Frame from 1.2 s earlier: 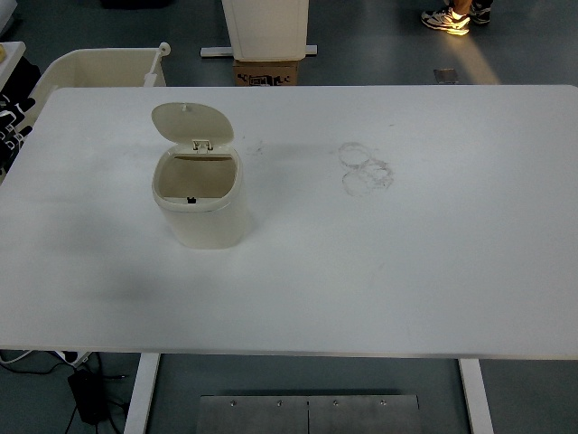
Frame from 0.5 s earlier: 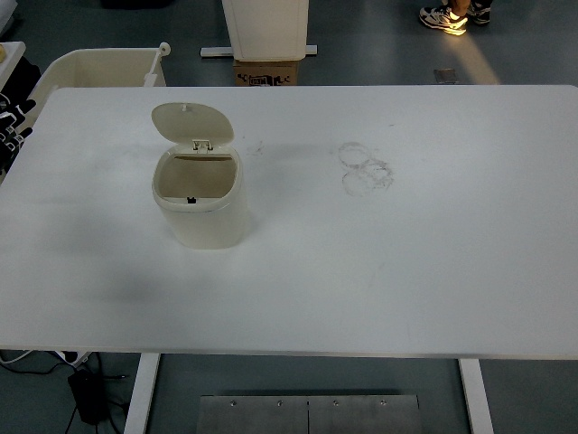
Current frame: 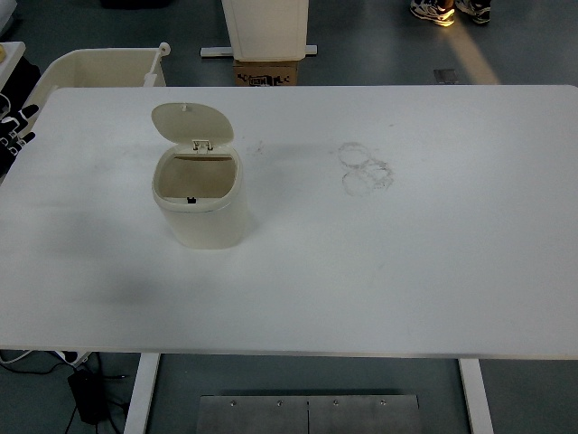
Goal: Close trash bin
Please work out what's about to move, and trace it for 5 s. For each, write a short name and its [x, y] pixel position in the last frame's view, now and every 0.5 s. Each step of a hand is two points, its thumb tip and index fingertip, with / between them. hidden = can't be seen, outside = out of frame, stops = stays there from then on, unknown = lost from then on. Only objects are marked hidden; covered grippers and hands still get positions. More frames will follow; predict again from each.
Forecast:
cream trash bin lid: [192, 124] [192, 124] [192, 124] [192, 124] [192, 124] [192, 124] [192, 124] [192, 128] [192, 142] [193, 154] [194, 165]
black and white robot hand: [0, 213]/[33, 135] [0, 212]/[39, 131] [0, 153]/[44, 71] [73, 56]/[112, 13] [190, 24]/[195, 1] [221, 71]/[224, 22] [202, 129]/[226, 61] [185, 162]/[216, 97] [174, 185]/[208, 122] [176, 206]/[212, 145] [178, 227]/[216, 167]

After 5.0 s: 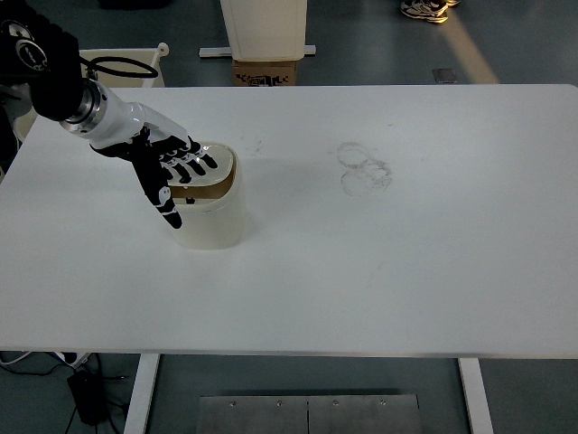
black and white robot hand: [178, 226]/[216, 166] [176, 239]/[213, 180] [177, 242]/[212, 184] [176, 243]/[211, 185] [180, 220]/[213, 161] [209, 113]/[235, 45] outside outside outside [0, 155]/[55, 61] [0, 219]/[59, 112]

